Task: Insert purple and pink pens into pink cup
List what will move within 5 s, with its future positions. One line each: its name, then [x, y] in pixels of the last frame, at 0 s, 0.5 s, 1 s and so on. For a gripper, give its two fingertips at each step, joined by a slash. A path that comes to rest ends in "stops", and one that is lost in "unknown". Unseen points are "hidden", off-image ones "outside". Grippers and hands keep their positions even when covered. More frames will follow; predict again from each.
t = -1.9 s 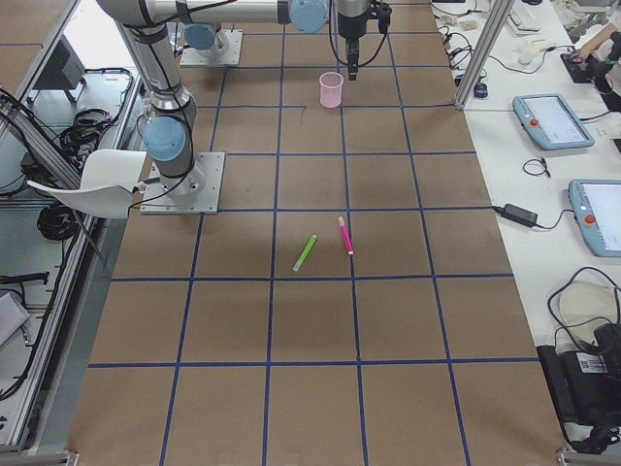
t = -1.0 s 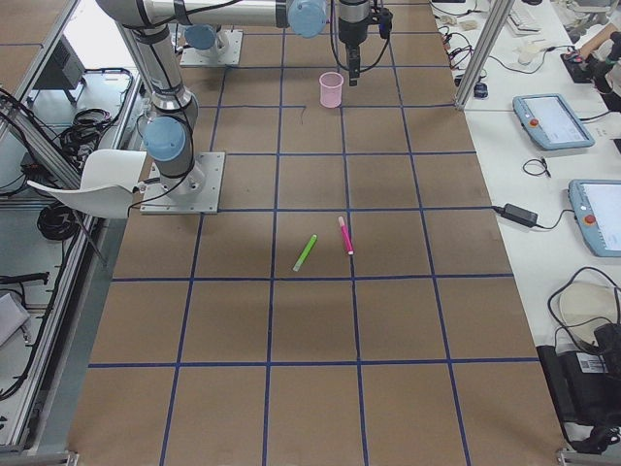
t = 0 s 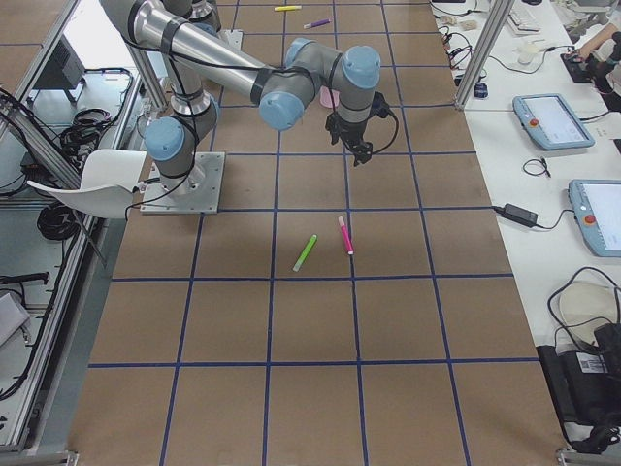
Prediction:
purple pen: [316, 23] [316, 23] [316, 23] [316, 23] [316, 23] [316, 23] [316, 23] [318, 22] [320, 19] [322, 15] [329, 10]
robot's left gripper: outside outside outside outside/[335, 1] [326, 1]/[334, 11] [327, 10]/[334, 19] [326, 15]/[333, 24] [326, 20]/[330, 26] [327, 22]/[329, 25] [331, 16]/[333, 18] [345, 2]/[346, 4]
robot's right gripper: [336, 141]/[356, 161] [335, 180]/[360, 194] [337, 212]/[364, 220] [335, 231]/[363, 231] [335, 244]/[360, 243] [336, 240]/[357, 240] [337, 240]/[357, 240] [337, 240]/[355, 240] [337, 241]/[354, 241] [340, 241]/[350, 241] [344, 238]/[349, 238]

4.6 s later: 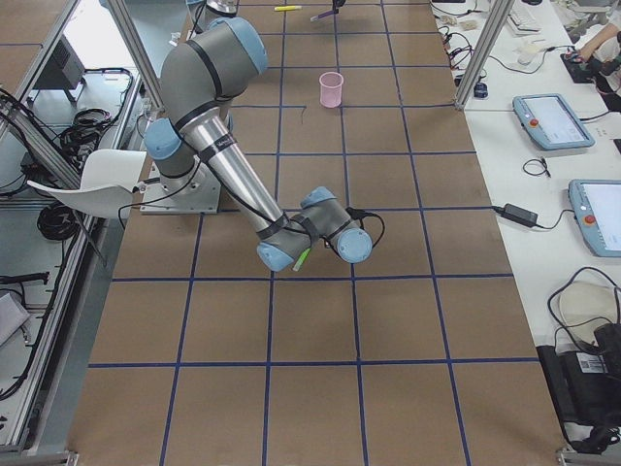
pink pen: hidden hidden [356, 189] [349, 140] [342, 92] [337, 64] [335, 70] [333, 76] [332, 82] [331, 89] [331, 90]
purple pen: [323, 15] [331, 9] [338, 4] hidden hidden hidden hidden [342, 4] hidden hidden hidden
robot's left gripper: [334, 12]/[336, 14] [347, 0]/[349, 2] outside/[351, 2] [351, 1]/[352, 2] [351, 1]/[352, 3] [350, 1]/[351, 3] [350, 2]/[351, 4] [350, 2]/[351, 4] [350, 2]/[351, 4] [355, 0]/[356, 2] [369, 5]/[370, 7]
robot's right gripper: [342, 241]/[348, 241] [345, 235]/[350, 235] [358, 190]/[364, 190] [359, 117]/[364, 117] [346, 76]/[351, 75] [337, 71]/[341, 71] [333, 70]/[338, 69] [330, 76]/[334, 74] [327, 77]/[335, 75] [328, 70]/[351, 64] [343, 69]/[369, 66]

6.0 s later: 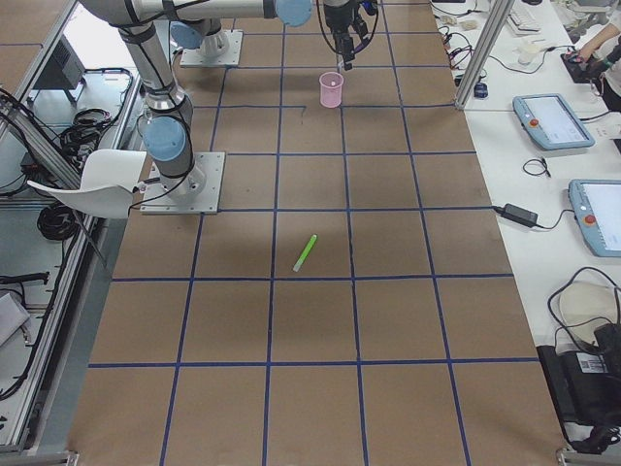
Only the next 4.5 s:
purple pen: [342, 60] [339, 66] [337, 70] [336, 72] [335, 79] [333, 83] [333, 84] stops
robot's left gripper: [366, 41]/[367, 43] [359, 50]/[360, 52] [353, 54]/[354, 56] [349, 60]/[350, 62] [348, 62]/[350, 65] [345, 54]/[351, 64] [351, 33]/[358, 45] [349, 1]/[353, 14] outside/[338, 0] outside

